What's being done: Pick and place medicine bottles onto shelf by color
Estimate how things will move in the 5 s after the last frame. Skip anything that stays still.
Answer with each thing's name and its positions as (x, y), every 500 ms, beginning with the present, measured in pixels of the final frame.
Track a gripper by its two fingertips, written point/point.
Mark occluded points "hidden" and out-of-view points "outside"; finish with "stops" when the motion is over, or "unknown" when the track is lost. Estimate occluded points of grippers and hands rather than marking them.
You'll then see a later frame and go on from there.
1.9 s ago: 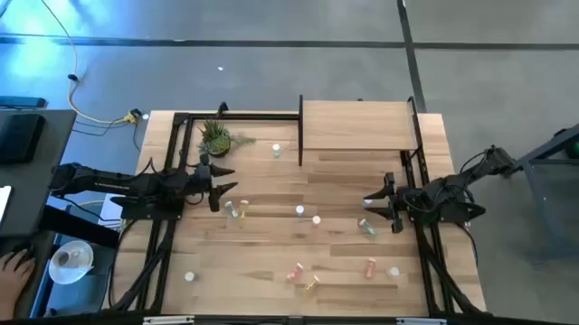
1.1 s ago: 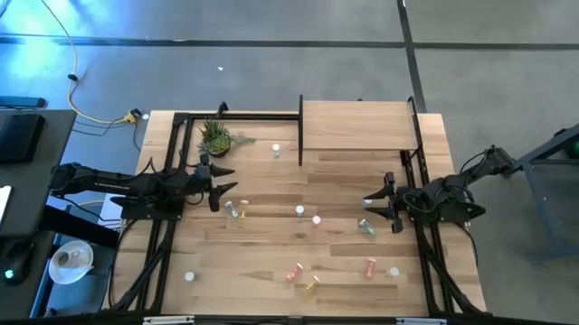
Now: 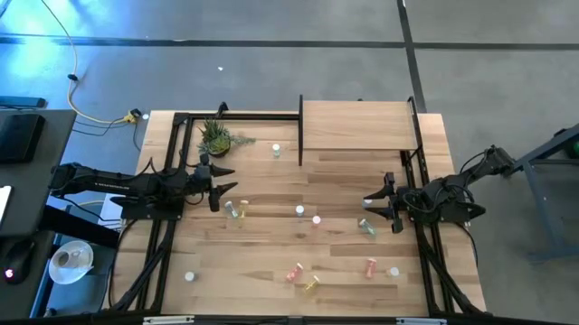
robot's left gripper: (235, 173)/(238, 183) (235, 173)/(238, 183) (235, 173)/(238, 183) (235, 173)/(238, 183) (235, 173)/(238, 183) (235, 172)/(238, 184) (235, 172)/(238, 183) (235, 172)/(238, 183) (235, 172)/(238, 183) (235, 169)/(238, 180) (231, 159)/(234, 171)
robot's right gripper: (364, 208)/(363, 199) (364, 208)/(363, 199) (364, 208)/(363, 199) (364, 208)/(363, 199) (364, 208)/(363, 199) (364, 208)/(363, 199) (364, 208)/(363, 199) (364, 208)/(363, 199) (364, 208)/(363, 199) (365, 204)/(364, 195) (372, 187)/(372, 176)

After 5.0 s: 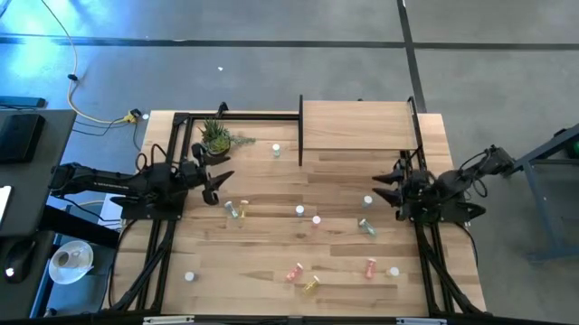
robot's right gripper: (372, 187)/(372, 176) (374, 177)/(377, 168) (368, 194)/(374, 188) (366, 200)/(374, 195) (366, 200)/(375, 196) (364, 201)/(374, 197) (364, 201)/(371, 198) (365, 201)/(370, 198) (355, 179)/(360, 176) (369, 134)/(375, 131) (391, 108)/(397, 107)

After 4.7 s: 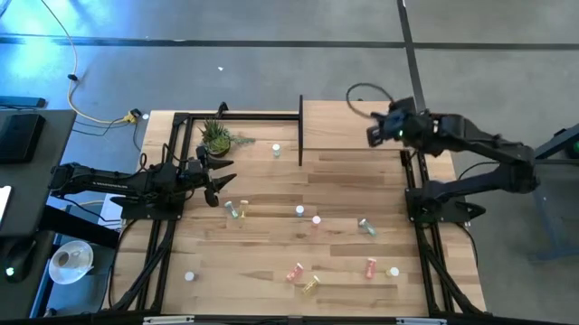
robot's right gripper: (380, 119)/(386, 117) (394, 106)/(401, 106) (392, 108)/(398, 108) (391, 109)/(397, 110) (393, 110)/(400, 110) (394, 111)/(400, 111) (393, 112)/(401, 111) (392, 111)/(401, 111) (393, 109)/(402, 108) (393, 105)/(403, 106) (394, 103)/(403, 103)

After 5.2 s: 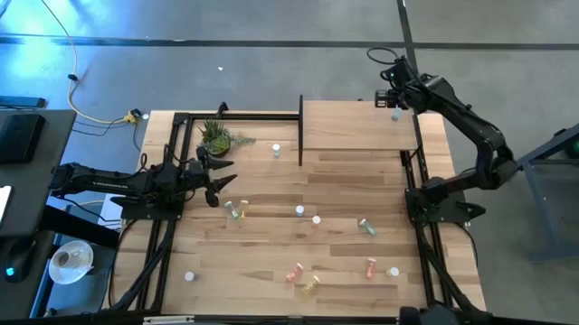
robot's left gripper: (234, 164)/(237, 175) (234, 164)/(237, 176) (235, 164)/(238, 176) (234, 164)/(237, 175) (234, 164)/(237, 175) (231, 158)/(234, 170) (247, 141)/(251, 154) (269, 136)/(272, 148) (269, 134)/(275, 142) (270, 135)/(277, 141) (271, 139)/(279, 145)
robot's right gripper: (394, 100)/(404, 100) (390, 101)/(399, 100) (372, 127)/(380, 123) (361, 154)/(368, 148) (349, 177)/(357, 170) (342, 188)/(349, 180) (343, 183)/(350, 175) stops

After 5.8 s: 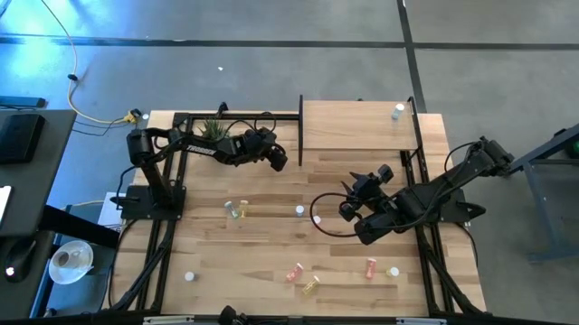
green bottle with white cap: hidden hidden hidden (281, 100) (301, 96) hidden hidden hidden hidden (311, 113) (311, 114)
robot's left gripper: (273, 145)/(279, 150) (274, 145)/(278, 149) (272, 121)/(276, 125) (282, 93)/(286, 98) (301, 87)/(305, 92) (316, 103)/(319, 109) (314, 110)/(317, 115) (311, 108)/(314, 113) (311, 108)/(314, 113) (310, 107)/(315, 115) (311, 103)/(316, 112)

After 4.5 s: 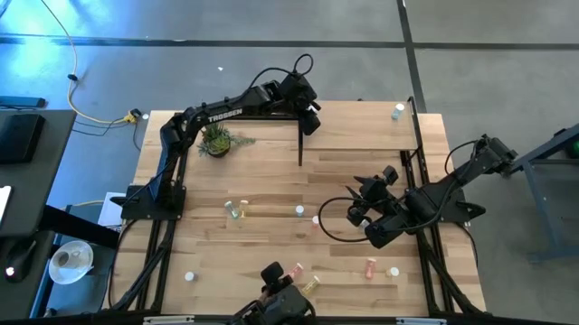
robot's left gripper: (310, 107)/(315, 115) (311, 104)/(316, 113) (302, 102)/(306, 112) (300, 111)/(304, 122) (288, 128)/(291, 138) (276, 158)/(277, 169) (276, 180)/(275, 191) (276, 190)/(275, 201) stops
robot's right gripper: (347, 185)/(354, 177) (347, 185)/(354, 177) (347, 186)/(354, 177) (345, 191)/(352, 183) (345, 194)/(351, 186) (345, 205)/(350, 196) (335, 211)/(339, 203) (325, 219)/(328, 210) (318, 222)/(319, 212) (315, 223)/(317, 210) (314, 226)/(316, 213)

